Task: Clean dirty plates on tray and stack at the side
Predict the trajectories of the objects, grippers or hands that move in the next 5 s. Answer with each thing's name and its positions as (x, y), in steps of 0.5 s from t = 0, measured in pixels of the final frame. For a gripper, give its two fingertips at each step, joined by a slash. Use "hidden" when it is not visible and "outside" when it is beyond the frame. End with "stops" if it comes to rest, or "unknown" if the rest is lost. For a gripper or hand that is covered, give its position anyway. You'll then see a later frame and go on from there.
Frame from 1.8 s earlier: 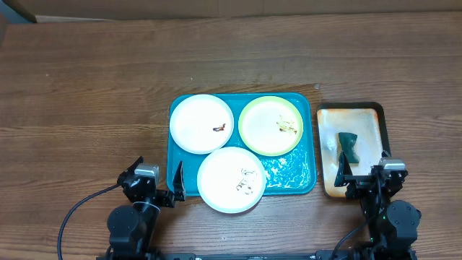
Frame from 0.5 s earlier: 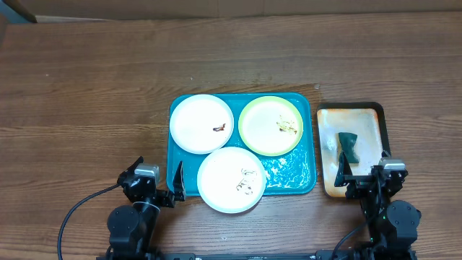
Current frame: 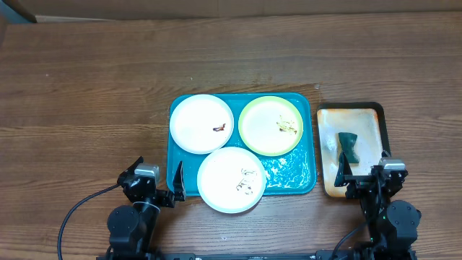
robot's right gripper: (341, 155)/(381, 153) (341, 155)/(381, 153) (341, 155)/(381, 153) (341, 155)/(381, 153) (339, 149)/(380, 145) (325, 124)/(362, 127) (337, 133)/(376, 138) (341, 140)/(377, 151) (341, 131)/(376, 142) (341, 133)/(374, 144) (337, 153)/(367, 165)

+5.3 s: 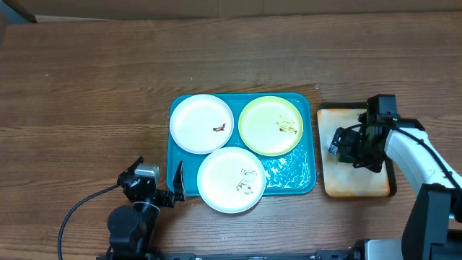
green and yellow sponge: (348, 147) (348, 148) (348, 147) (346, 142) (347, 139) (353, 138) (351, 139) (348, 138) (349, 138) (351, 131) (351, 129)
robot's right gripper: (332, 149)/(361, 161) (343, 152)/(350, 155) (344, 152)/(355, 156) (338, 138)/(364, 149) (346, 142)/(373, 156) (355, 134)/(370, 144) (349, 139)/(362, 152) (344, 134)/(367, 151) (349, 139)/(361, 147) (358, 119)/(362, 121) (344, 111)/(375, 122)

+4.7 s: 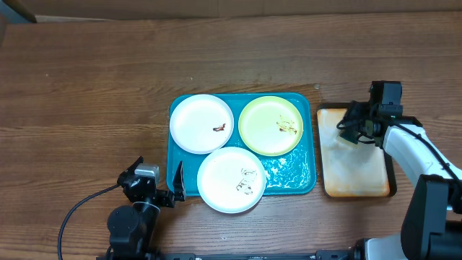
robot's right gripper: (348, 114)/(372, 123) (339, 117)/(370, 127) (348, 117)/(358, 120) (339, 112)/(367, 121) (343, 125)/(373, 139) (337, 124)/(361, 134) (341, 130)/(362, 135) (339, 140)/(360, 146) (341, 125)/(362, 131) (340, 143)/(358, 148) (338, 136)/(360, 142)

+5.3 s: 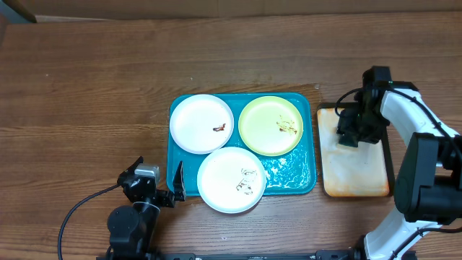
green and yellow sponge: (349, 133) (349, 133) (349, 134) (349, 134) (349, 136) (348, 138) (347, 134) (345, 143) (344, 145) (346, 147) (349, 146)
robot's left gripper: (143, 158)/(180, 163) (143, 158)/(180, 163) (143, 158)/(180, 163) (143, 158)/(180, 163) (143, 158)/(180, 162) (141, 159)/(180, 165) (166, 164)/(199, 167) (184, 161)/(211, 162) (190, 162)/(206, 161) (184, 144)/(201, 143) (211, 114)/(230, 118)
robot's right gripper: (342, 133)/(361, 138) (343, 128)/(360, 133) (344, 133)/(355, 135) (349, 137)/(349, 137) (348, 137)/(348, 138) (348, 132)/(348, 132) (346, 134)/(346, 134) (343, 143)/(343, 143) (342, 145)/(342, 145) (346, 139)/(346, 139) (349, 142)/(349, 142)

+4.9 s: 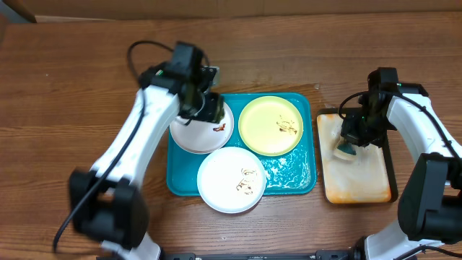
green and yellow sponge: (349, 146) (350, 146) (350, 146) (351, 143) (351, 143) (349, 142) (297, 113) (260, 118) (269, 127) (297, 130) (308, 114)
white plate with brown streaks: (232, 180) (232, 180) (224, 185) (205, 196) (197, 206) stops
robot's left gripper: (205, 113)/(224, 116) (234, 116)/(254, 123) (238, 121)/(253, 126) (246, 122)/(246, 122) (245, 118)/(246, 118) (243, 119)/(243, 119) (242, 120)/(242, 120) (242, 120)/(242, 120) (242, 121)/(242, 121) (244, 123)/(244, 123) (238, 122)/(238, 122)
robot's right gripper: (349, 141)/(349, 141) (350, 142)/(350, 142) (350, 143)/(350, 143) (352, 140)/(352, 140) (353, 139)/(353, 139) (349, 137)/(349, 137) (295, 113)/(295, 113) (258, 119)/(259, 119) (264, 123)/(264, 123) (305, 132)/(305, 132) (313, 102)/(314, 102)

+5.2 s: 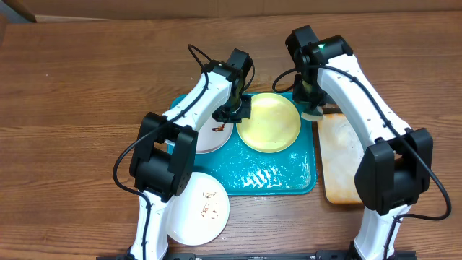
green and yellow sponge: (313, 108) (321, 111) (275, 114) (275, 127) (297, 118) (320, 110) (339, 112) (346, 115) stops
yellow-green plate: (269, 123) (271, 122) (276, 125) (277, 126) (278, 126) (279, 126) (280, 119) (279, 120) (282, 125) stops
robot's left gripper: (237, 121)/(237, 121) (241, 116)/(241, 116) (245, 119)/(245, 119) (246, 122)/(247, 122) (248, 122)/(248, 122) (247, 120)/(247, 120) (252, 103)/(252, 103) (245, 118)/(251, 119) (248, 119)/(263, 120) (259, 124)/(259, 124) (249, 106)/(249, 106)
robot's right gripper: (318, 105)/(318, 105) (335, 106)/(335, 106) (270, 121)/(270, 121) (287, 133)/(287, 133) (314, 133)/(314, 133) (326, 107)/(326, 107) (351, 110)/(351, 110) (351, 111)/(351, 111) (350, 112)/(350, 112) (349, 113)/(349, 113) (346, 118)/(346, 118)

